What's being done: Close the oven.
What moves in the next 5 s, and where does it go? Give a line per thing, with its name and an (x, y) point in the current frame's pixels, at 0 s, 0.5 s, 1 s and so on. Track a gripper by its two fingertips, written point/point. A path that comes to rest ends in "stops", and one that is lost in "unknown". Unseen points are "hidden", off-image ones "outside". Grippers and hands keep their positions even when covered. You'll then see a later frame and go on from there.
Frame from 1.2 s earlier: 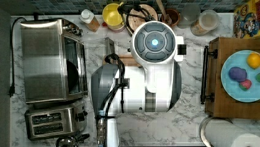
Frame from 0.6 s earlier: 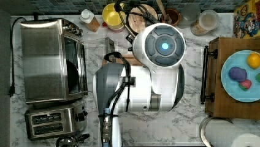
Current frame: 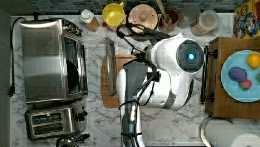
gripper: (144, 56)/(140, 55) (138, 68)/(134, 68) (133, 71)/(131, 71) (126, 73)/(123, 73) (127, 66)/(125, 66) (122, 65)/(119, 65) (117, 71)/(115, 71) (117, 71)/(115, 71) (117, 71)/(114, 71) (113, 71)/(110, 71) (105, 70)/(102, 70)

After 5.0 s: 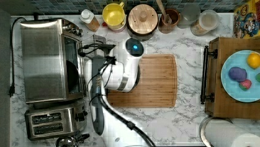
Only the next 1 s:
glass toaster oven door: (95, 66) (88, 66) (78, 66)
gripper: (105, 70)/(102, 70) (101, 68)/(98, 68) (90, 66)/(87, 66)

